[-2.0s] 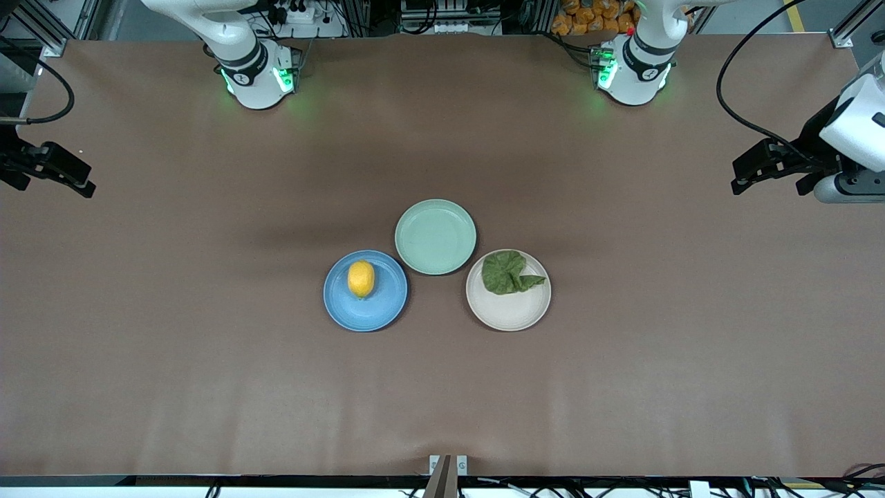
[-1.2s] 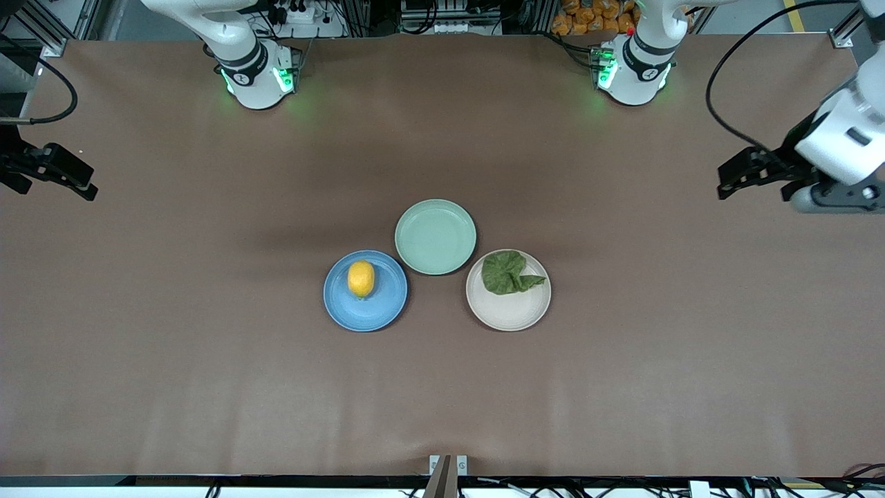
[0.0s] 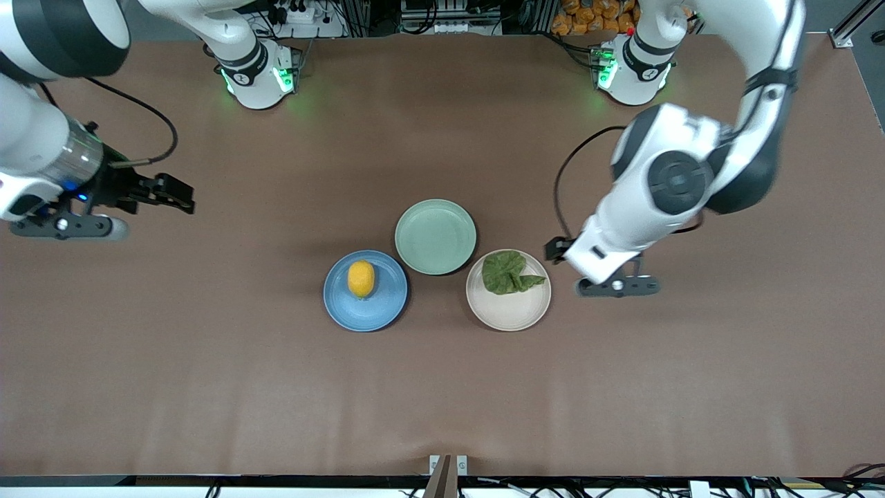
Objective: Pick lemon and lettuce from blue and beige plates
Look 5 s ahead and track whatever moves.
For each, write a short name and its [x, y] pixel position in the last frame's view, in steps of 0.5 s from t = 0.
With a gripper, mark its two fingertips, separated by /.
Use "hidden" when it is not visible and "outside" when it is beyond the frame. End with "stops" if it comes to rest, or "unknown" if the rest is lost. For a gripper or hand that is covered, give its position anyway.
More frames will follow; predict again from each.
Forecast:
yellow lemon: [361, 278] [361, 278] [361, 278] [361, 278] [361, 278] [360, 279] [359, 279] [359, 279] [358, 279] [311, 272] [254, 263]
green lettuce leaf: [509, 273] [509, 273] [509, 273] [509, 273] [509, 273] [505, 275] [502, 279] [534, 292] [565, 305] [616, 306] [670, 304]
robot's left gripper: [556, 260]/[601, 259] [502, 277]/[542, 271] [499, 278]/[536, 273] [497, 278]/[533, 272] [492, 276]/[526, 270] [492, 279]/[514, 274] [502, 283]/[502, 282] [522, 301]/[522, 301] [556, 308]/[557, 308] [609, 316]/[610, 316] [668, 306]/[670, 306]
robot's right gripper: [139, 209]/[191, 208] [191, 231]/[238, 232] [251, 254]/[293, 258] [287, 268]/[326, 273] [317, 278]/[353, 284] [339, 277]/[374, 284] [342, 278]/[375, 284] [352, 278]/[374, 283] [352, 279]/[373, 285] [321, 271]/[345, 277] [242, 264]/[268, 268]

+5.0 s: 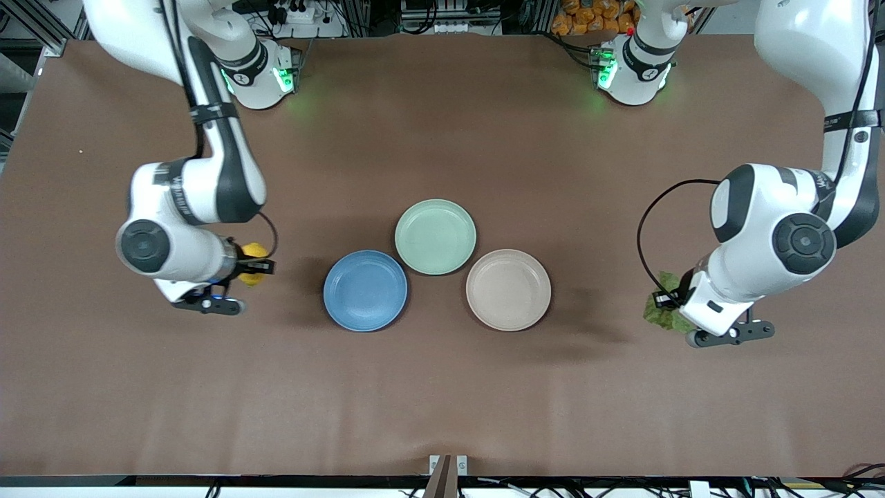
yellow lemon: [252, 263] [207, 261] [195, 263] [198, 271] [205, 275] [214, 276] [223, 277] stops
green lettuce leaf: [672, 304] [621, 304] stops
robot's left gripper: [668, 306]/[669, 305] [641, 295]/[668, 292] [643, 271]/[686, 265] [644, 237]/[683, 230] [648, 228]/[689, 222] [675, 225]/[723, 219] [704, 206]/[757, 199] [728, 185]/[783, 177] [732, 178]/[790, 175] [742, 176]/[800, 171] [751, 177]/[808, 172]
robot's right gripper: [239, 264]/[265, 267] [191, 263]/[218, 263] [184, 265]/[210, 266] [186, 275]/[211, 275] [196, 276]/[221, 276] [205, 280]/[229, 279] [214, 280]/[236, 278] [215, 280]/[241, 278] [208, 281]/[242, 278] [194, 278]/[227, 274] [194, 284]/[229, 277]

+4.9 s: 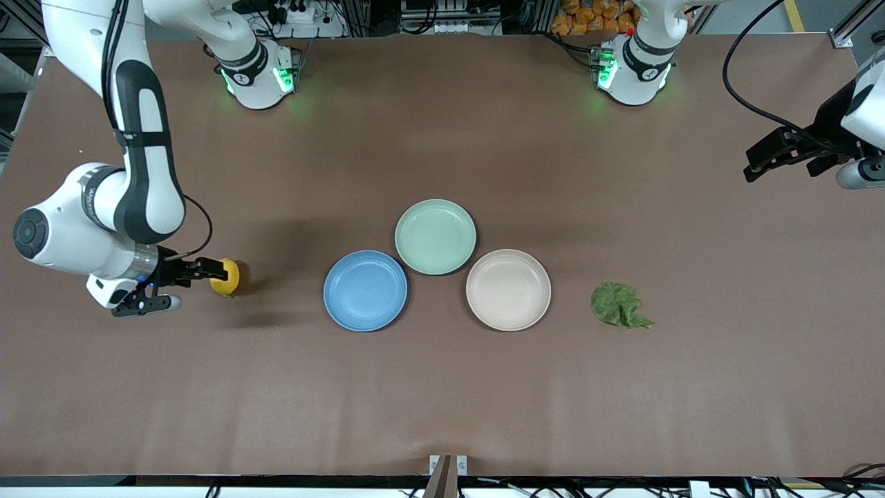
robot's left gripper: [750, 177]/[807, 172] [758, 180]/[816, 176] [754, 189]/[811, 186] [745, 193]/[803, 190] [747, 195]/[805, 192] [745, 195]/[803, 193] [753, 197]/[811, 193] [760, 192]/[818, 188] stops
robot's right gripper: [191, 283]/[226, 276] [222, 281]/[260, 276] [263, 270]/[302, 260] [251, 264]/[291, 252] [161, 254]/[205, 249] [92, 242]/[138, 239] [64, 243]/[113, 242] [41, 247]/[93, 246] [79, 265]/[124, 258] [99, 259]/[146, 258] [67, 221]/[115, 220]

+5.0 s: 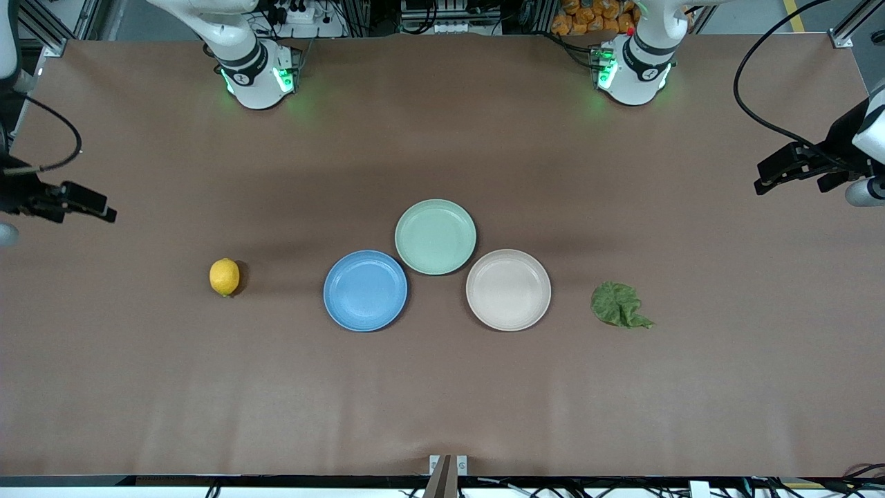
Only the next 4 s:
robot's right gripper: [66, 219]/[114, 219] [41, 188]/[93, 189] [7, 166]/[61, 169] [42, 174]/[94, 177] [42, 174]/[96, 178] [47, 178]/[103, 180] [46, 188]/[102, 189] [40, 200]/[97, 202] [28, 204]/[87, 206]

